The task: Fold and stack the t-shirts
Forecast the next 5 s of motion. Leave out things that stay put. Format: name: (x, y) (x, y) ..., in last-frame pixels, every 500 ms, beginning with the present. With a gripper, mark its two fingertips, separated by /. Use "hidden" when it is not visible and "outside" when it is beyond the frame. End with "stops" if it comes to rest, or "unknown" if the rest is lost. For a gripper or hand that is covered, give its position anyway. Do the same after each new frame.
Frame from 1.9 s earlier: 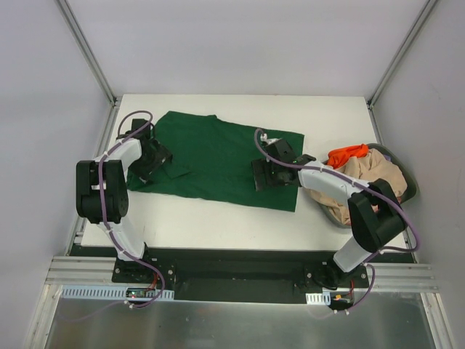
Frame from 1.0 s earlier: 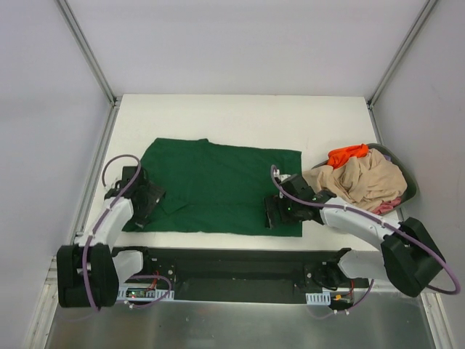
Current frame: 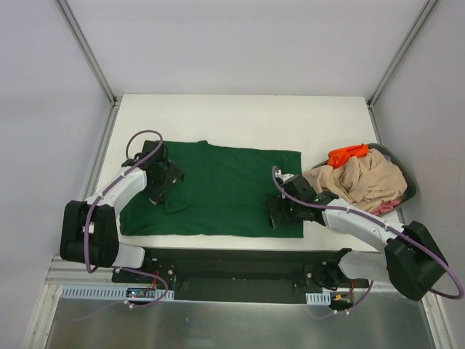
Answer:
dark green t-shirt: (215, 191) (215, 191) (215, 191) (223, 186) (220, 187) (217, 188) (217, 188) (217, 188) (217, 188) (217, 188) (213, 191)
robot's left gripper: (164, 198)/(181, 180) (166, 183)/(185, 167) (150, 210)/(169, 194) (164, 193)/(182, 176) (163, 191)/(182, 175) (149, 210)/(169, 194) (152, 197)/(172, 181) (161, 180)/(180, 165) (170, 163)/(189, 149) (157, 183)/(177, 169) (145, 203)/(162, 184)
robot's right gripper: (271, 224)/(292, 218) (272, 222)/(294, 217) (273, 222)/(294, 217) (273, 222)/(294, 217) (274, 221)/(296, 216) (274, 221)/(296, 216) (275, 221)/(296, 216) (275, 221)/(297, 215) (278, 220)/(301, 215) (277, 217)/(300, 212) (274, 211)/(296, 207)

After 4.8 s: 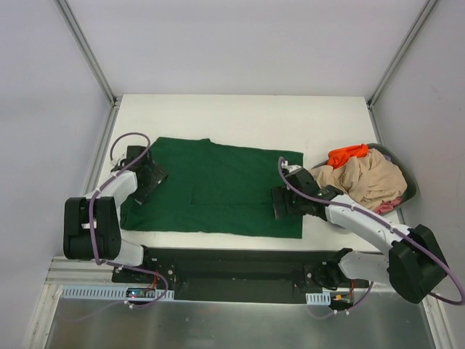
robot's left gripper: (146, 199)/(164, 182) (142, 214)/(159, 195) (148, 151)/(169, 137) (136, 153)/(152, 144) (142, 159)/(151, 154) (148, 157)/(148, 157) (148, 157)/(148, 157) (148, 157)/(148, 157) (148, 157)/(149, 157) (151, 146)/(152, 146) (150, 171)/(150, 170)
robot's right gripper: (275, 214)/(298, 209) (272, 205)/(295, 201) (270, 181)/(293, 178) (274, 159)/(296, 159) (277, 157)/(298, 157) (278, 148)/(299, 148) (283, 147)/(294, 147) (284, 149)/(293, 149) (289, 151)/(289, 151) (289, 144)/(289, 144) (292, 158)/(292, 158)

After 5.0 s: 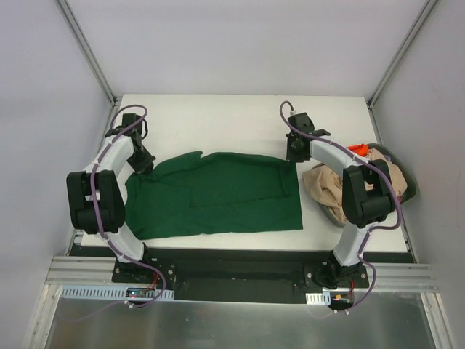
robot's left gripper: (149, 172)/(150, 172) (143, 185)/(144, 185) (140, 188)/(141, 188) (135, 212)/(154, 193) (154, 182)/(175, 166) (165, 185)/(182, 176) (171, 182)/(173, 181) (168, 196)/(170, 195) (172, 224)/(183, 220) (162, 221)/(189, 211) (146, 208)/(167, 192)
robot's right gripper: (293, 160)/(293, 160) (298, 167)/(298, 167) (297, 173)/(298, 173) (285, 179)/(305, 180) (256, 185)/(276, 181) (257, 194)/(277, 191) (258, 191)/(279, 189) (258, 190)/(279, 188) (261, 191)/(282, 189) (262, 194)/(283, 191) (214, 191)/(231, 181)

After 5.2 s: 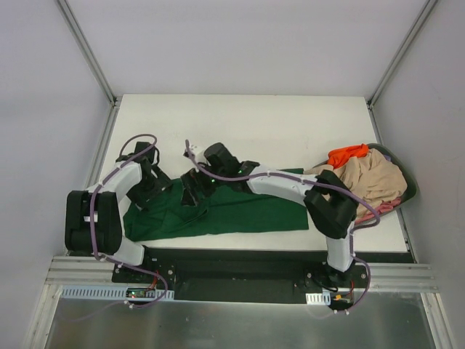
robot's left gripper: (147, 208)/(167, 192) (145, 202)/(164, 185) (139, 191)/(157, 171) (165, 202)/(186, 188) (142, 202)/(162, 185) (134, 197)/(147, 185) (137, 179)/(143, 174) (139, 172)/(139, 172) (138, 170)/(144, 164) (139, 173)/(156, 156) (149, 204)/(159, 193)
robot's right gripper: (182, 202)/(196, 190) (196, 227)/(208, 214) (204, 222)/(217, 206) (210, 217)/(226, 204) (248, 205)/(268, 198) (257, 199)/(278, 195) (258, 198)/(279, 194) (259, 195)/(280, 192) (259, 192)/(280, 189) (260, 196)/(281, 193) (262, 202)/(283, 198)

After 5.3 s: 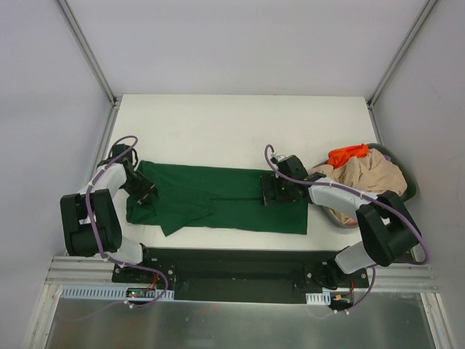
dark green t-shirt: (217, 198) (217, 198) (217, 197) (217, 197) (217, 197) (221, 190) (227, 183) (232, 174) stops
robot's left gripper: (153, 201)/(157, 196) (154, 198)/(155, 198) (149, 186)/(150, 186) (132, 196)/(150, 179) (162, 196)/(183, 182) (171, 169)/(190, 155) (199, 135)/(213, 119) (231, 119)/(241, 103) (213, 126)/(231, 115) (179, 202)/(201, 191) (175, 215)/(197, 203)
robot's right gripper: (263, 202)/(284, 198) (263, 202)/(284, 198) (265, 203)/(286, 199) (265, 203)/(286, 199) (258, 189)/(279, 185) (255, 202)/(276, 198) (224, 239)/(241, 228) (221, 245)/(237, 231) (226, 239)/(241, 223) (224, 248)/(234, 235) (232, 243)/(236, 238)

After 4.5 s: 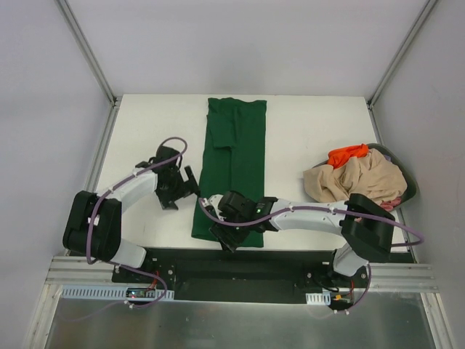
dark green t-shirt: (232, 174) (232, 174) (232, 174) (232, 174) (232, 174) (232, 174) (233, 174) (233, 174) (233, 178) (234, 182) (235, 163)
robot's left gripper: (179, 206)/(200, 195) (175, 215)/(197, 203) (177, 219)/(198, 208) (181, 227)/(202, 217) (185, 232)/(205, 222) (192, 235)/(207, 228) (199, 234)/(201, 234) (200, 234)/(201, 234) (200, 235)/(201, 235) (196, 236)/(197, 236) (208, 188)/(209, 187)
robot's right gripper: (224, 249)/(234, 235) (233, 243)/(236, 238) (233, 234)/(234, 233) (224, 230)/(230, 226) (220, 229)/(229, 222) (227, 231)/(233, 227) (236, 240)/(246, 230) (260, 243)/(273, 237) (255, 242)/(256, 241) (252, 246)/(252, 246) (254, 198)/(255, 198)

